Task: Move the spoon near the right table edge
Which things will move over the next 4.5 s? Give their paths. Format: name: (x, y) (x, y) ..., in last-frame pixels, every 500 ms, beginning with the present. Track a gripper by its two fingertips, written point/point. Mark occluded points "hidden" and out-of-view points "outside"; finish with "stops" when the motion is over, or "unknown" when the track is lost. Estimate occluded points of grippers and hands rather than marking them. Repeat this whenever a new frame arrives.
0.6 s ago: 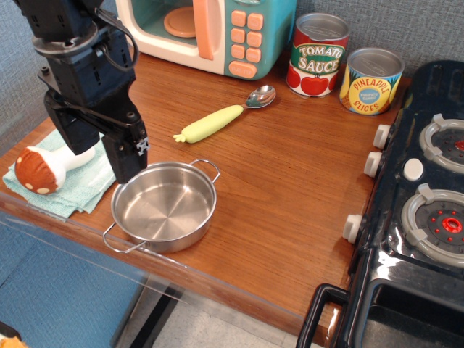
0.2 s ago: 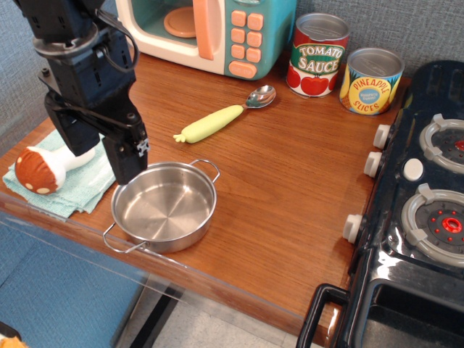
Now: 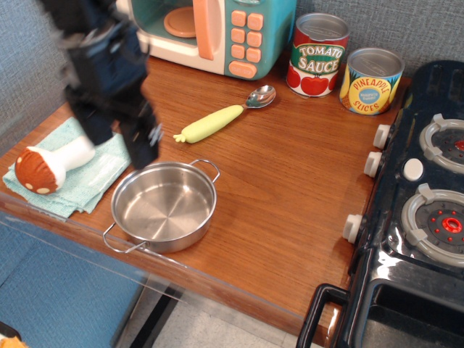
spoon with yellow-green handle: (223, 117) (223, 117) (223, 117) (222, 117) (215, 121) (221, 103) (259, 123) (301, 170) (297, 183) (296, 181)
black robot gripper: (101, 142)/(144, 166) (144, 131)/(181, 152) (188, 120)/(218, 137) (196, 121)/(218, 135) (194, 126)/(211, 138) (203, 109)/(224, 120) (244, 133)/(268, 144) (283, 183)/(309, 195) (273, 183)/(309, 197) (261, 156)/(318, 173)

